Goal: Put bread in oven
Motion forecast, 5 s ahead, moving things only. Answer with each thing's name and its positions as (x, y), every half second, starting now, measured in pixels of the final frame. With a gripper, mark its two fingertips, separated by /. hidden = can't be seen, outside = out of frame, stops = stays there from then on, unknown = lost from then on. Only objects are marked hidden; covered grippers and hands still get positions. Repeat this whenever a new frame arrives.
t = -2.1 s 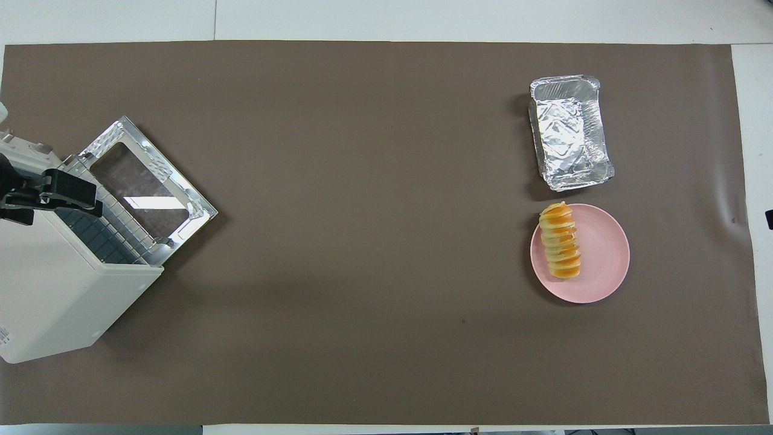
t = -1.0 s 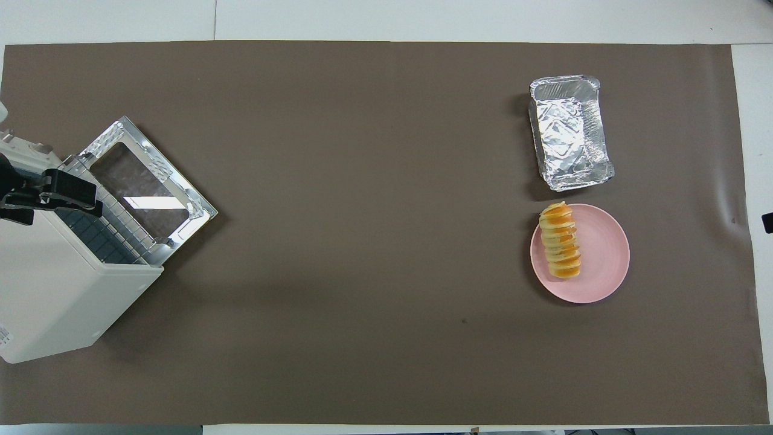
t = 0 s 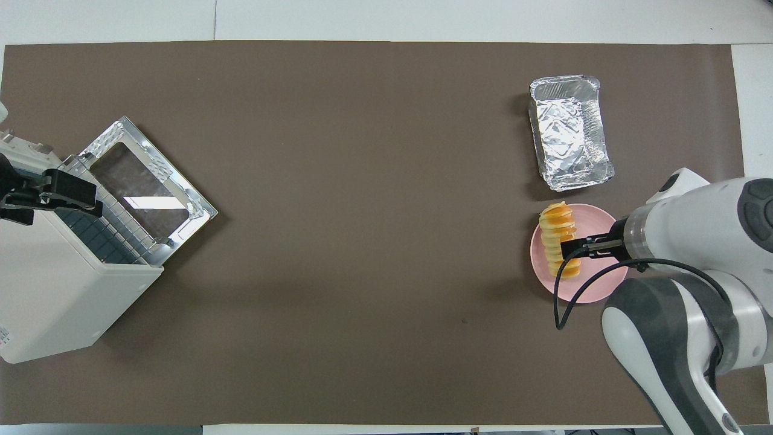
ridged golden bread roll: (560, 240) (560, 240) (560, 240) (560, 240) (560, 240) (564, 236) (587, 220) (627, 202) (668, 183) (653, 160) (600, 143)
robot's right gripper: (619, 246)/(569, 252) (601, 243)/(556, 253) (590, 228)/(548, 241) (585, 219)/(542, 231) (574, 219)/(544, 226) (563, 222)/(554, 224) (590, 194)/(584, 195) (658, 176)/(652, 177) (675, 160)/(669, 161) (652, 136)/(646, 138) (594, 125)/(588, 127)

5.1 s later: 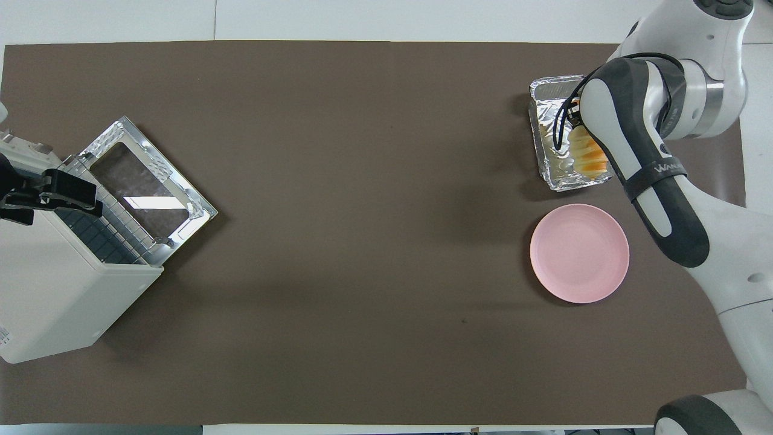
ridged golden bread roll: (585, 138) (573, 138) (561, 138) (559, 138) (557, 138) (557, 138) (557, 138) (560, 138) (556, 135) (523, 124) (436, 125)
aluminium foil tray: (570, 133) (570, 133) (570, 133) (570, 133) (568, 133) (568, 133) (568, 133) (571, 132) (567, 129) (537, 116) (445, 119)
robot's right gripper: (582, 121)/(576, 123) (579, 110)/(573, 112) (567, 111)/(562, 112) (581, 114)/(550, 121) (607, 106)/(563, 114) (632, 112)/(589, 122) (625, 122)/(585, 133) (616, 132)/(599, 137) (606, 134)/(605, 135) (580, 129)/(579, 129) (468, 141)/(467, 141)

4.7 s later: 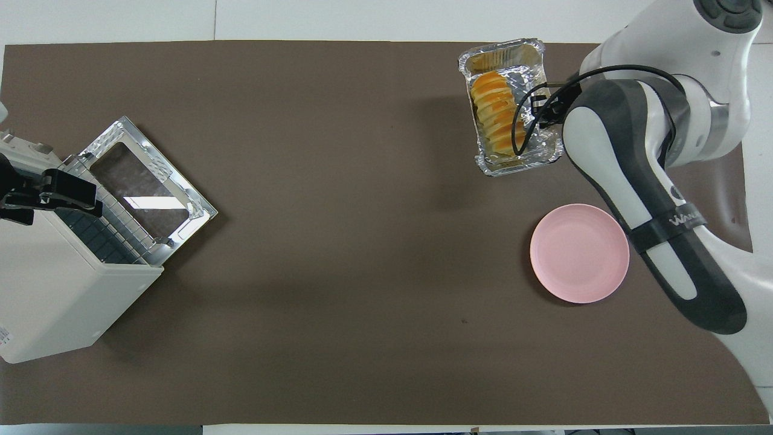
ridged golden bread roll: (496, 115) (397, 139) (339, 171) (331, 193) (331, 196) (331, 197) (331, 197) (331, 197) (334, 198) (279, 194) (206, 188)
aluminium foil tray: (512, 106) (403, 133) (342, 166) (334, 189) (334, 193) (333, 195) (333, 195) (333, 195) (338, 195) (282, 192) (208, 187)
robot's left gripper: (93, 208)/(28, 216) (93, 208)/(28, 216) (93, 208)/(28, 216) (93, 208)/(28, 216) (115, 205)/(50, 209) (231, 183)/(170, 179) (386, 184)/(339, 182) (399, 197)/(356, 195) (382, 204)/(366, 204) (354, 194)/(354, 194) (232, 140)/(232, 140)
robot's right gripper: (544, 123)/(544, 123) (418, 156)/(417, 156) (376, 190)/(375, 190) (370, 205)/(369, 205) (381, 204)/(359, 201) (473, 166)/(425, 154) (621, 142)/(566, 140) (754, 180)/(686, 186) outside/(732, 240) outside/(750, 231) outside/(735, 217)

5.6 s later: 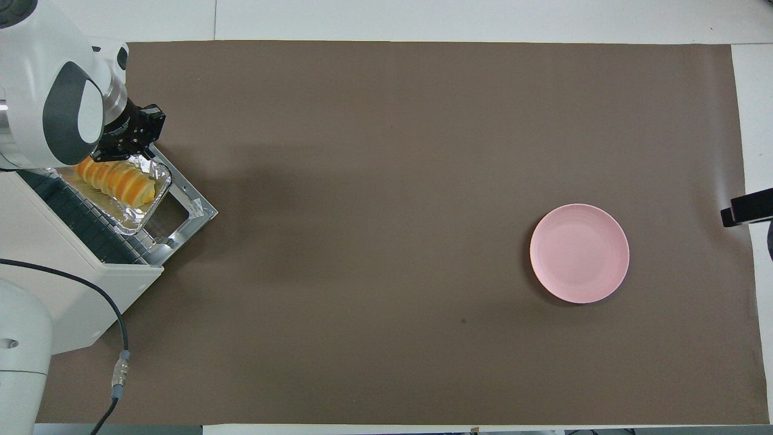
ridged golden bread roll: (116, 180) (93, 203) (82, 215) (80, 222) stops
aluminium foil tray: (116, 181) (94, 200) (83, 209) stops
robot's left gripper: (144, 155)/(144, 155) (122, 176)/(122, 177) (116, 190)/(116, 191) (110, 203)/(109, 203) (121, 192)/(96, 205) (133, 157)/(83, 181) (145, 151)/(89, 170) (112, 165)/(47, 178) (79, 199)/(12, 204) (97, 215)/(32, 215) (99, 231)/(32, 229)
robot's right gripper: outside/(734, 217) outside/(746, 223) outside/(751, 225) outside/(759, 228) outside/(761, 229) outside/(765, 230) stops

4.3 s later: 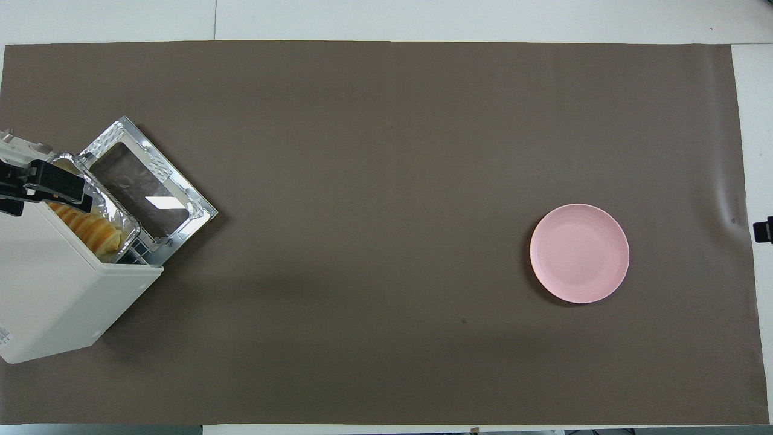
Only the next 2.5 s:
robot's left gripper: (88, 205)/(23, 208) (91, 231)/(25, 230) (113, 231)/(47, 227) (113, 230)/(47, 227) (113, 220)/(47, 219) (120, 210)/(54, 208)

